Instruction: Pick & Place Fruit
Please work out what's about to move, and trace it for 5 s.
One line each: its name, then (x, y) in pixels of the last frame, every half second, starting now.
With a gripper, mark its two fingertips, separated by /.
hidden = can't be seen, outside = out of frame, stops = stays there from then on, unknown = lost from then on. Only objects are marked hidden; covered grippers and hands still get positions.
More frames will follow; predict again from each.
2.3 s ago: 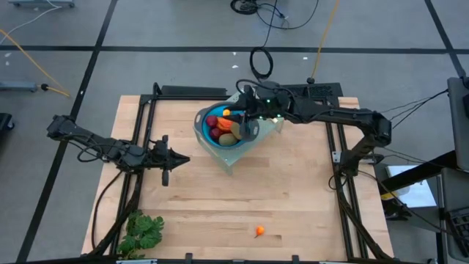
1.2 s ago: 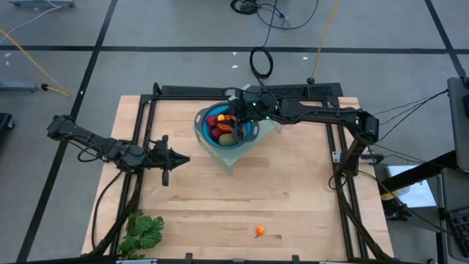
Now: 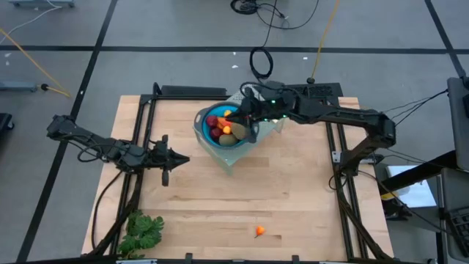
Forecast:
robot's left gripper: (190, 159)/(190, 160) (190, 158)/(190, 159) (190, 154)/(190, 155) (197, 152)/(197, 153) (219, 167)/(219, 168) (239, 186)/(239, 187) (257, 206)/(257, 207) (260, 231)/(261, 232) (265, 233)/(265, 233) (270, 237)/(270, 237) (264, 233)/(264, 233)
robot's right gripper: (226, 119)/(226, 118) (241, 125)/(241, 125) (266, 134)/(266, 134) (293, 141)/(293, 141) (302, 140)/(302, 140) (306, 141)/(306, 141) (312, 143)/(312, 143) stops

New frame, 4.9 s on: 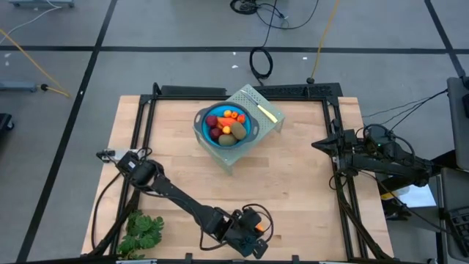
robot's left gripper: (264, 234)/(264, 234) (264, 233)/(265, 234) (259, 229)/(267, 240) (261, 228)/(268, 238) (258, 229)/(265, 238) (256, 223)/(264, 232) (254, 223)/(263, 232) (252, 223)/(258, 229) (254, 223)/(257, 227) (253, 221)/(256, 225) (242, 212)/(246, 216)

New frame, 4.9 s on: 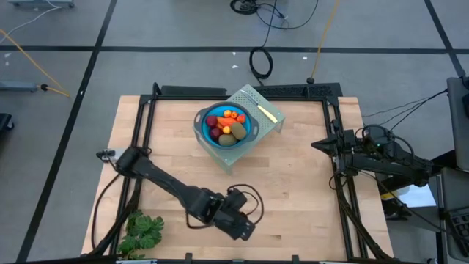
small orange pepper: hidden hidden hidden (237, 195) (239, 186) (239, 175) (233, 153) (227, 131) hidden hidden hidden
robot's left gripper: (244, 214)/(248, 218) (233, 205)/(238, 209) (233, 203)/(237, 207) (238, 192)/(240, 199) (240, 181)/(239, 187) (242, 173)/(241, 179) (239, 165)/(242, 171) (227, 130)/(232, 134) (225, 113)/(229, 116) (218, 107)/(223, 109) (223, 114)/(228, 116)

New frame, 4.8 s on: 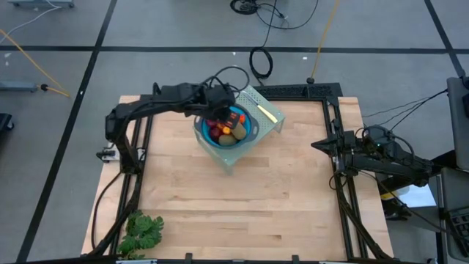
robot's left gripper: (222, 112)/(227, 114) (223, 116)/(227, 118) (223, 115)/(227, 118) (219, 113)/(229, 119) (213, 109)/(222, 115) (206, 118)/(212, 125) (209, 126)/(212, 137) (214, 137)/(213, 151) (208, 146)/(206, 159) (194, 148)/(191, 161) (181, 150)/(177, 163)

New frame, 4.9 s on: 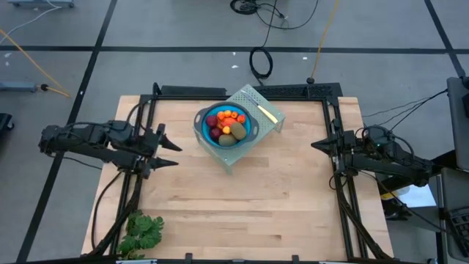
robot's left gripper: (183, 150)/(180, 163) (174, 151)/(170, 163) (169, 150)/(165, 163) (170, 151)/(167, 163) (177, 153)/(175, 164) (183, 156)/(181, 167) stops
robot's right gripper: (311, 145)/(311, 144) (310, 145)/(310, 145) (296, 149)/(296, 149) stops

